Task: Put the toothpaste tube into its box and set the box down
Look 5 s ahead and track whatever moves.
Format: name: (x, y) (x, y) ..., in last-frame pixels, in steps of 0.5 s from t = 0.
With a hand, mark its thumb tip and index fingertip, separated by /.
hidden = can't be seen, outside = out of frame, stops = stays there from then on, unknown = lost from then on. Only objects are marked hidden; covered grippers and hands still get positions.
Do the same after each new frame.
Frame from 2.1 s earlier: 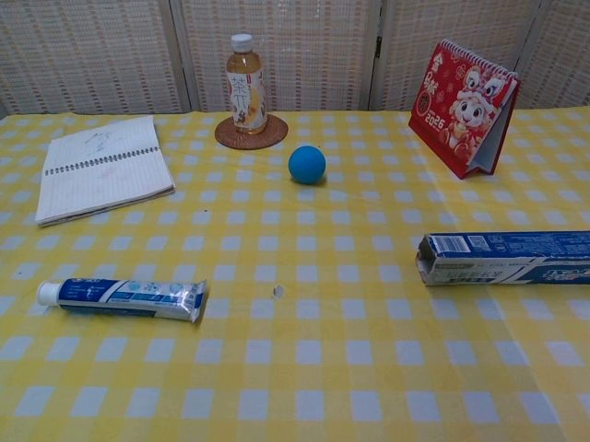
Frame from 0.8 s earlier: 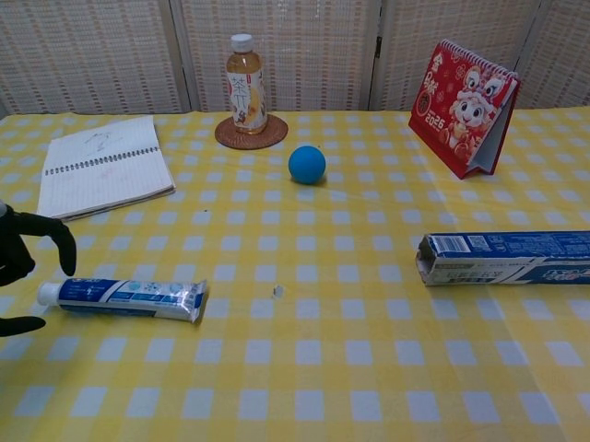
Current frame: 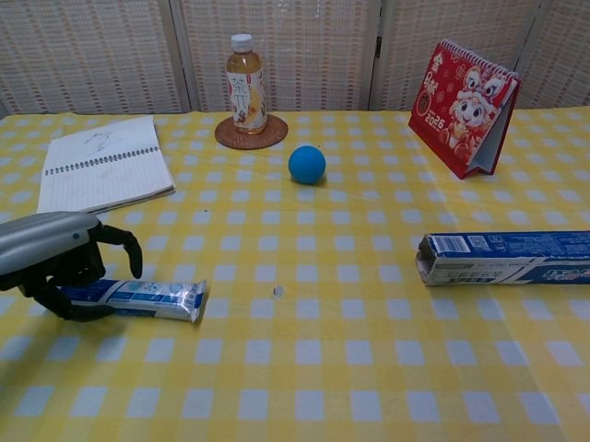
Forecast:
blue and silver toothpaste tube: (124, 298) (124, 298) (125, 297) (128, 287) (159, 209) (138, 159) (129, 144) (119, 145) (107, 137) (100, 110) (122, 53)
blue and white toothpaste box: (510, 258) (510, 258) (510, 258) (510, 258) (510, 258) (510, 258) (510, 258) (510, 258) (509, 258) (499, 245) (457, 195)
left robot hand: (113, 310)/(137, 277) (140, 314)/(163, 281) (145, 310)/(165, 278) (150, 299)/(161, 268) (149, 215)/(154, 169) (129, 162)/(122, 113) (121, 145)/(113, 98) (112, 145)/(104, 99) (98, 137)/(91, 91) (91, 103)/(81, 57) (102, 15)/(92, 0)
right robot hand: outside outside outside outside outside (588, 258)/(586, 152) (588, 271)/(538, 172) (556, 280)/(517, 226) (527, 274)/(510, 237) (509, 263)/(498, 222) (468, 225)/(466, 173)

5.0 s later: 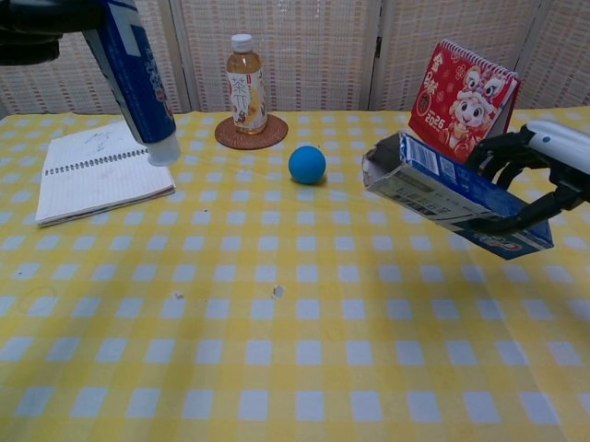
blue and silver toothpaste tube: (122, 53) (154, 14) (188, 7) (227, 9) (242, 9) (256, 18) (259, 30) hidden hidden hidden hidden
blue and white toothpaste box: (457, 195) (386, 178) (333, 175) (307, 178) (298, 179) (289, 169) (287, 150) (283, 148) (303, 156) (342, 164) (431, 201)
left robot hand: (102, 15)/(92, 0) outside outside outside outside outside (230, 0)/(226, 0) (230, 0)/(223, 0) (193, 31)/(184, 19) (132, 83)/(122, 52) (6, 217)/(53, 103)
right robot hand: (468, 225)/(466, 173) (395, 217)/(406, 163) (341, 222)/(356, 164) (314, 224)/(330, 168) (305, 226)/(320, 168) (294, 215)/(313, 160) (294, 200)/(314, 145) (297, 195)/(313, 140) (321, 199)/(331, 142) (360, 204)/(362, 143) (438, 226)/(428, 174)

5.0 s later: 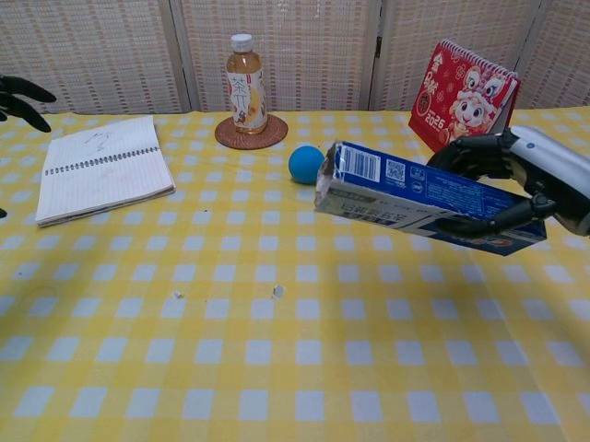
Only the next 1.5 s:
blue and white toothpaste box: (428, 199) (474, 231) (462, 253) (457, 259)
left robot hand: (6, 214)/(55, 99) (0, 259)/(22, 150) (0, 262)/(13, 149) outside
right robot hand: (436, 225)/(426, 172) (472, 251)/(460, 206) (481, 254)/(461, 164) (562, 230)/(550, 125)

